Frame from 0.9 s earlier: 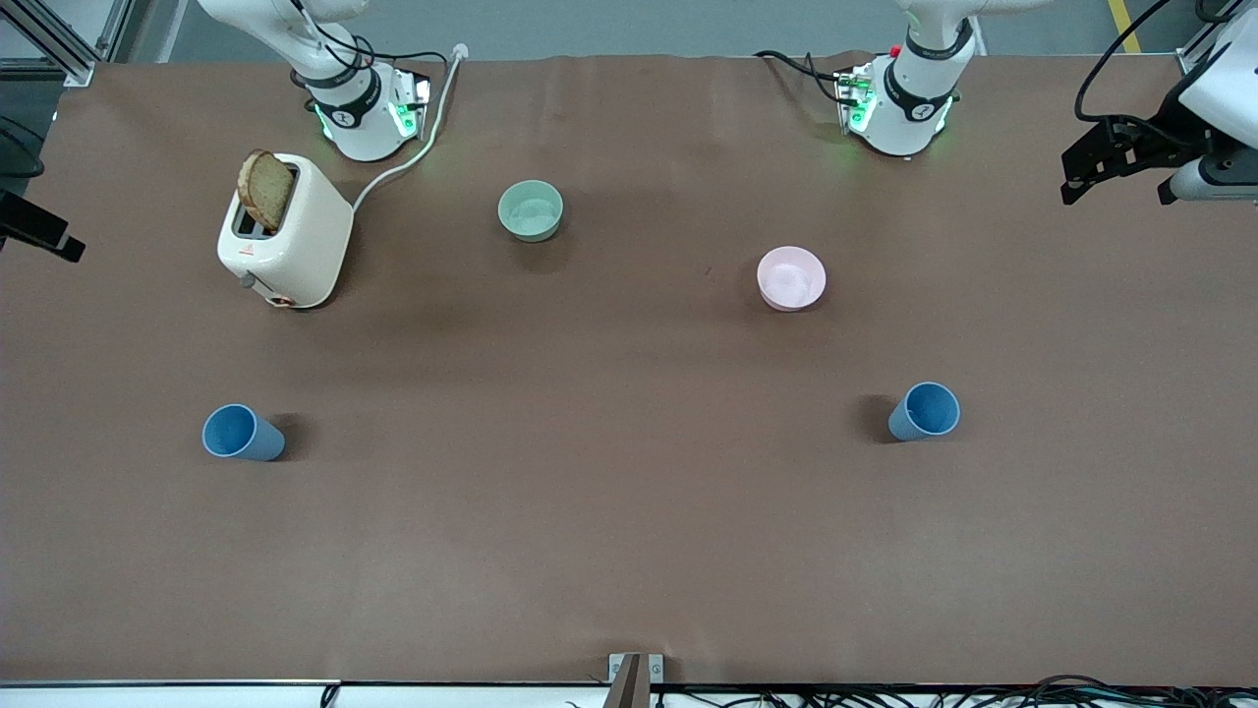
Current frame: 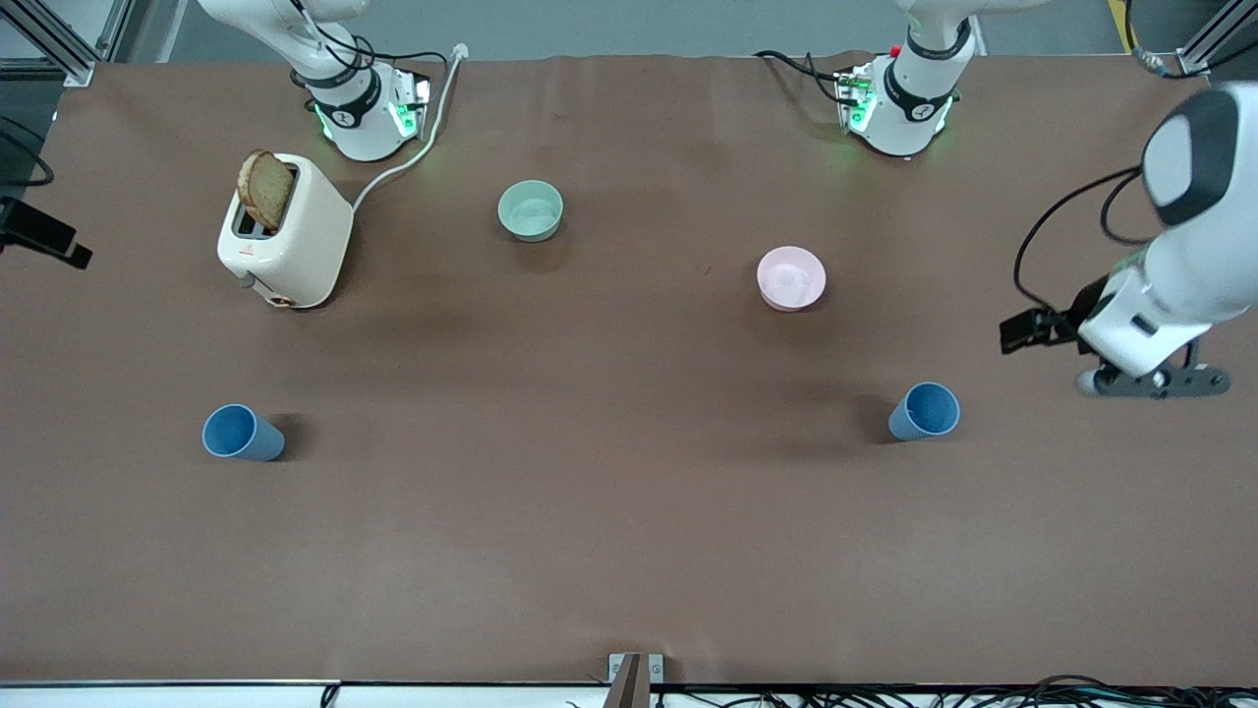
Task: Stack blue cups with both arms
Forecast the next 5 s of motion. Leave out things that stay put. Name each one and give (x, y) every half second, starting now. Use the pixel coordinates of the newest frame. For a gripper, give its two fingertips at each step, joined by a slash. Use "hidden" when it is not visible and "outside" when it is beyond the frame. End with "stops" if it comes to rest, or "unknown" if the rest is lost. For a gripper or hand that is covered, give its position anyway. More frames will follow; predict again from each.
blue cup: (242, 433) (242, 433) (242, 433) (242, 433) (242, 439) (210, 445) (308, 407) (461, 351) (591, 343) (651, 350) (653, 348)
blue cup: (924, 411) (924, 411) (923, 411) (906, 416) (780, 392) (672, 364) (647, 359) stops
robot's left gripper: (1007, 347)/(1078, 347) (957, 407)/(1012, 406) (942, 412)/(971, 411) (949, 415)/(952, 415) (798, 390)/(801, 389) (678, 350)/(681, 350) (659, 363)/(673, 359) (749, 401)/(808, 380) (951, 343)/(1033, 330) (1054, 278)/(1142, 275) (1080, 231)/(1171, 231)
robot's right gripper: (10, 250)/(88, 263) (97, 387)/(163, 392) (159, 423)/(217, 426) (192, 430)/(241, 435) (213, 440)/(221, 441) (183, 445)/(186, 446) (228, 443)/(231, 443) (424, 362)/(427, 362) (606, 305)/(609, 305) (620, 351)/(623, 352) (626, 342)/(629, 342)

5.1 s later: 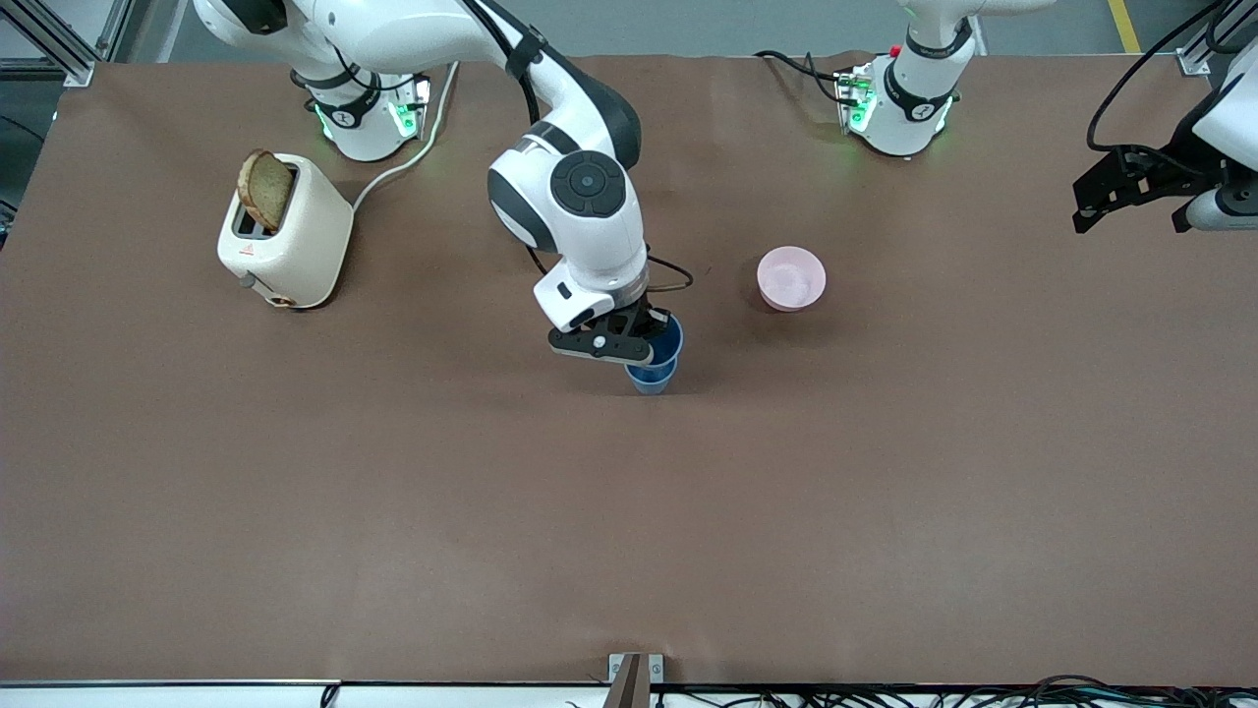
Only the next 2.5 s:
robot's right gripper: (626, 342)/(629, 342) (624, 344)/(627, 344) (626, 342)/(630, 342) (612, 340)/(643, 344) (429, 340)/(497, 361) (56, 286)/(141, 307)

